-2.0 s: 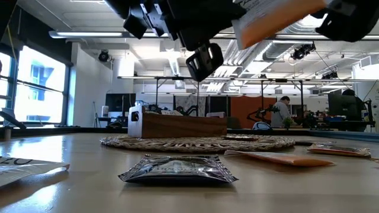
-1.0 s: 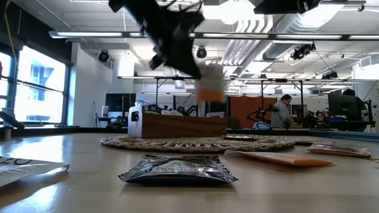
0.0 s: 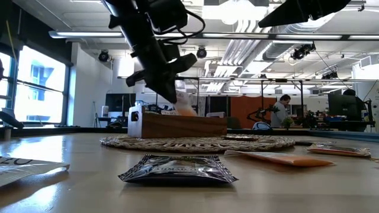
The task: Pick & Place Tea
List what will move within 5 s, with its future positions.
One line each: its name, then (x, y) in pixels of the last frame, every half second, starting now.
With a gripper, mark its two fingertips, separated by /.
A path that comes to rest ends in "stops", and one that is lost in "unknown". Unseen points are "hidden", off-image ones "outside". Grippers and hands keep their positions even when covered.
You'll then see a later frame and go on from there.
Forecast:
white and orange Tazo tea packet: (184, 108) (179, 116) (179, 121) (175, 122) (172, 123) stops
white and orange Tazo tea packet: (278, 158) (278, 158) (278, 158) (278, 158) (278, 158) (277, 158) (276, 158) (289, 160) (311, 166) (312, 168) (308, 165)
robot's left gripper: (176, 103)/(176, 103) (174, 112)/(174, 112) (174, 118)/(179, 118) (158, 109)/(163, 110) (139, 65)/(144, 65) (115, 32)/(120, 32) stops
robot's right gripper: (259, 24)/(259, 24) (259, 24)/(259, 24) (259, 24)/(259, 24) (255, 27)/(255, 27) (249, 31)/(249, 31) (223, 50)/(214, 56) (254, 148)/(231, 141) (269, 174)/(243, 166) (265, 164)/(240, 157) (260, 152)/(233, 147) (279, 198)/(259, 190)

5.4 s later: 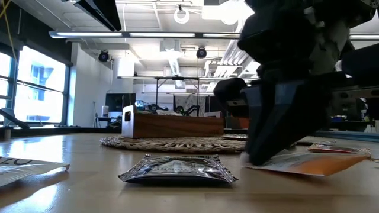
white and orange Tazo tea packet: (305, 163) (254, 140) (202, 117) (181, 113) (178, 120) (174, 122) stops
white and orange Tazo tea packet: (21, 169) (21, 169) (21, 169) (21, 169) (21, 169) (21, 169) (21, 169) (21, 169) (21, 169) (25, 168) (160, 130)
robot's left gripper: (116, 31)/(121, 30) (118, 29)/(123, 29) (119, 29)/(123, 29) (119, 29)/(123, 28) (119, 29)/(123, 29) (114, 32)/(119, 32) (75, 36)/(77, 35) (58, 37)/(51, 14) outside outside (143, 110)/(143, 110)
robot's right gripper: (261, 172)/(258, 171) (183, 54)/(183, 54) (172, 80)/(172, 80) (176, 102)/(176, 101) (175, 97)/(173, 90) (184, 82)/(182, 76) (250, 33)/(246, 33) (261, 18)/(257, 20) (267, 15)/(261, 18) (267, 18)/(261, 21) (266, 19)/(261, 22)

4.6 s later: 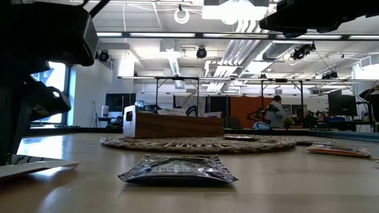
white and orange Tazo tea packet: (27, 167) (164, 127) (183, 114) (188, 117) stops
wooden tea box: (174, 124) (174, 124) (174, 124) (180, 124) (182, 124) stops
robot's left gripper: outside (167, 92)/(168, 92) (185, 83)/(185, 83) (171, 106)/(172, 106) (176, 106)/(176, 106) (184, 108)/(184, 108) (181, 107)/(185, 109) (163, 85)/(170, 85) (107, 61)/(111, 62) (90, 30)/(97, 28) (73, 69)/(80, 68)
robot's right gripper: (267, 19)/(261, 21) (267, 19)/(261, 22) (271, 35)/(265, 37) (271, 38)/(265, 39) (272, 39)/(266, 40) (272, 40)/(266, 41) (272, 40)/(266, 40) (272, 40)/(266, 40) (273, 32)/(266, 36) (280, 27)/(271, 34) outside

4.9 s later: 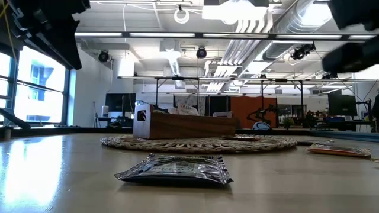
white and orange Tazo tea packet: hidden hidden hidden (206, 50) (202, 77) (198, 103) (197, 99) (199, 106) (194, 110) (189, 115) (187, 119)
robot's left gripper: (73, 68)/(81, 68) (75, 68)/(82, 67) (75, 68)/(83, 67) (81, 64)/(89, 63) (81, 64)/(89, 63) (76, 67)/(83, 66) (76, 67)/(83, 66) (76, 67)/(83, 66) (76, 67)/(83, 66) (76, 67)/(84, 66) (79, 49)/(87, 43)
robot's right gripper: outside outside outside (291, 60)/(291, 60) (199, 73)/(199, 73) (202, 91)/(202, 91) (201, 81)/(201, 81) (205, 92)/(205, 92) (200, 94)/(198, 92) (182, 68)/(181, 63) (230, 56)/(228, 55)

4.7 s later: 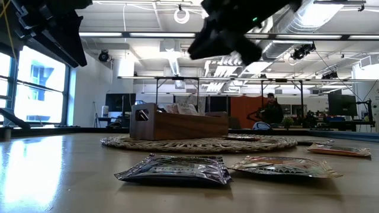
white and orange Tazo tea packet: (181, 119) (181, 119) (181, 119) (180, 119) (178, 119) (175, 118) (170, 118) stops
white and orange Tazo tea packet: (187, 119) (187, 119) (187, 119) (187, 119) (183, 119) (178, 118) (171, 118) stops
wooden tea box: (179, 124) (179, 124) (179, 124) (178, 124) (176, 125) (176, 125) (170, 125) stops
round woven placemat: (198, 143) (198, 143) (198, 143) (198, 143) (197, 143) (194, 143) (189, 143) stops
red foil tea packet: (240, 138) (240, 138) (240, 138) (240, 138) (240, 138) (237, 139) (231, 140) stops
robot's left gripper: (78, 66)/(86, 65) (75, 25)/(80, 12) (110, 42)/(119, 29) (180, 85)/(181, 85) (165, 133)/(165, 133) (138, 141)/(138, 141) (128, 134)/(128, 134) (155, 46)/(155, 46) outside (96, 19)/(96, 19) (97, 19)/(97, 19)
robot's right gripper: (190, 57)/(188, 52) (244, 79)/(242, 78) (239, 87)/(239, 86) (228, 106)/(228, 106) (218, 119)/(218, 120) (226, 133)/(226, 133) (236, 126)/(236, 126) (253, 64)/(253, 65) (258, 36)/(258, 36) (250, 98)/(244, 99) (323, 121)/(313, 123)

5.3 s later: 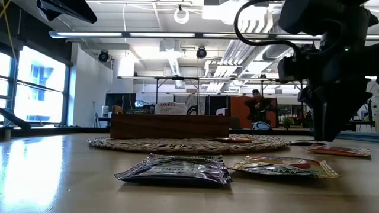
orange foil tea packet: (339, 150) (329, 148) (311, 143) (266, 126) (227, 109) (217, 92) (208, 89) (204, 105) (207, 113) (205, 115) (205, 115)
robot's right gripper: (326, 142)/(319, 142) (324, 157)/(315, 154) (314, 154)/(313, 154) (288, 122)/(288, 122) (227, 87)/(227, 87) (219, 84)/(219, 84) (217, 80)/(217, 80) (207, 89)/(207, 89) (206, 93)/(206, 93) (204, 94)/(199, 90) (209, 71)/(206, 71)

